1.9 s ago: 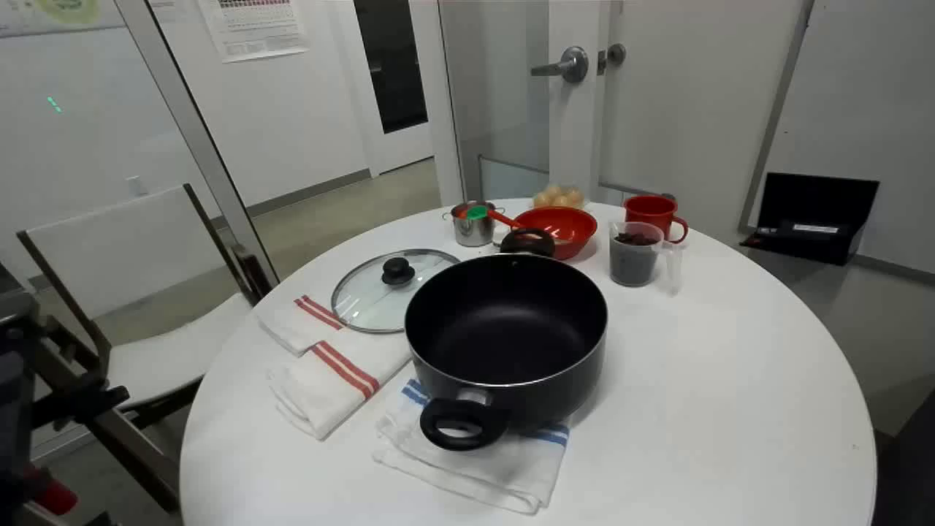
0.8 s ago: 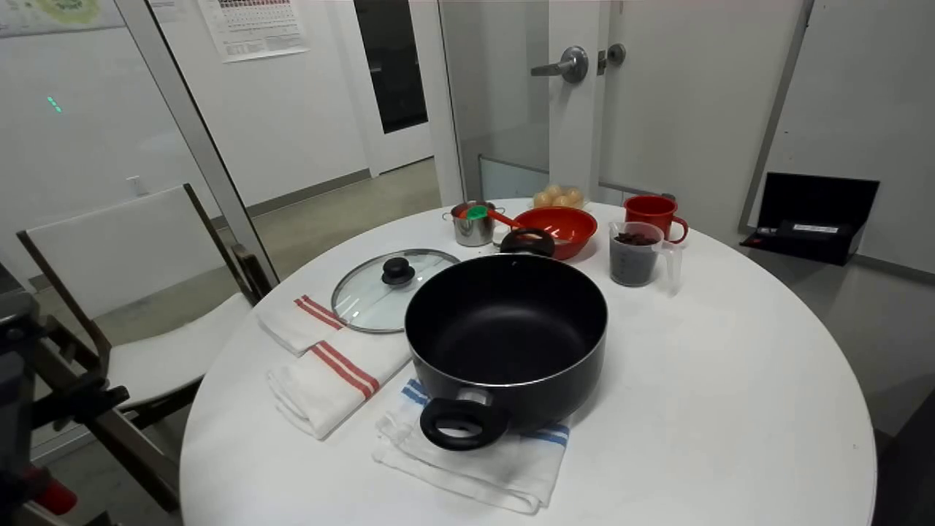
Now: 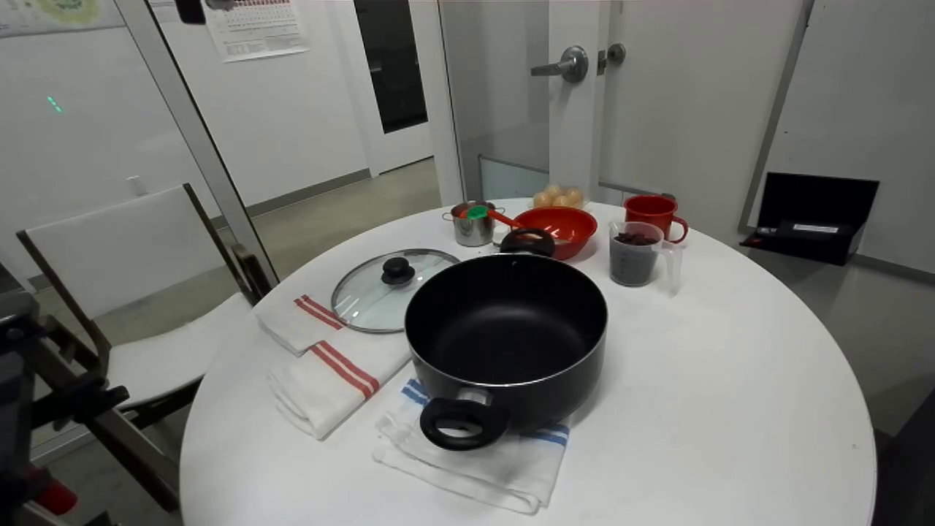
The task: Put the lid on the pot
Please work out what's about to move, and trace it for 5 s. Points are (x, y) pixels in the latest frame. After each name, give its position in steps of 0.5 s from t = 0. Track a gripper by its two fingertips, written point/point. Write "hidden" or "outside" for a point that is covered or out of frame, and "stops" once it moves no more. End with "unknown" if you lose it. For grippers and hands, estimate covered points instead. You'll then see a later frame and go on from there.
gripper: (228, 9)/(203, 25) (301, 132)/(260, 128) (349, 185)/(306, 177) (382, 219)/(340, 212) (390, 251)/(350, 243) (395, 264)/(356, 255) (409, 268)/(370, 259) (420, 270)/(382, 261) (420, 275)/(382, 266) (411, 275)/(389, 270) (410, 274)/(390, 269)

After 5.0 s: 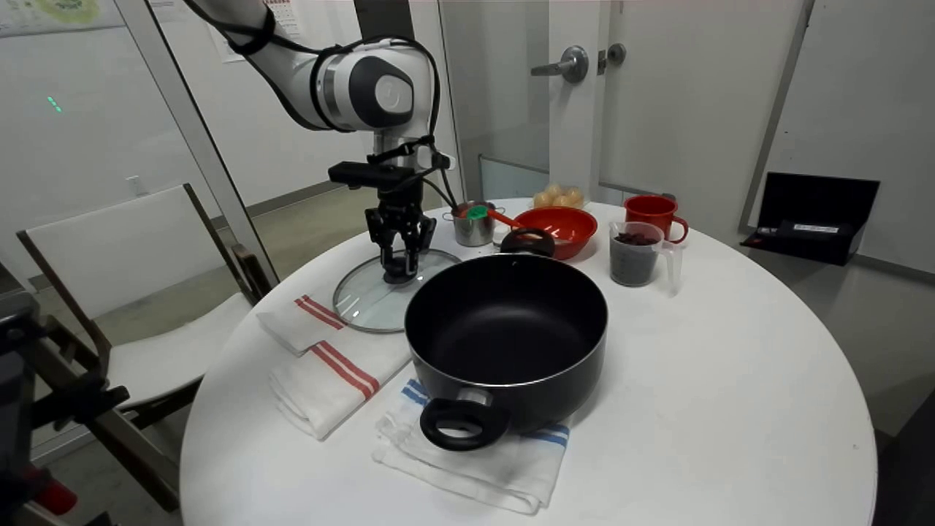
glass lid with black knob: (400, 289) (394, 270) (381, 237) (409, 240) (437, 244) (464, 248) (483, 260) (491, 279) (496, 302) (502, 311) (506, 311)
gripper: (410, 274)/(390, 269) (404, 255)/(382, 251) (391, 219)/(369, 216) (416, 203)/(392, 200) (452, 210)/(426, 206) (474, 221)/(447, 215) (494, 232)/(468, 222) (498, 250)/(474, 237) (503, 279)/(479, 264) (510, 287)/(486, 272) (516, 289)/(492, 274)

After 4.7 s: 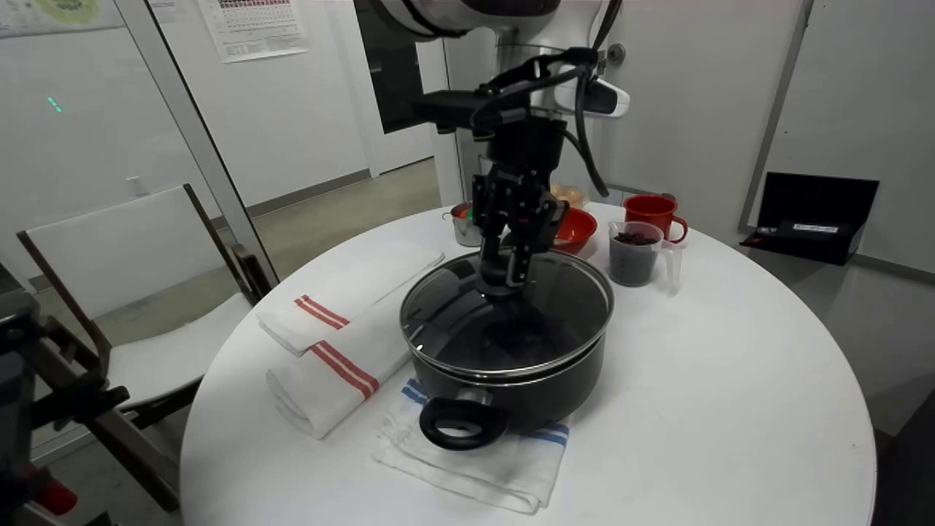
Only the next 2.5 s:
gripper: (514, 287)/(490, 272) (516, 290)/(492, 275) (515, 288)/(491, 273) (512, 291)/(490, 274) (513, 292)/(489, 273) (526, 267)/(485, 238)

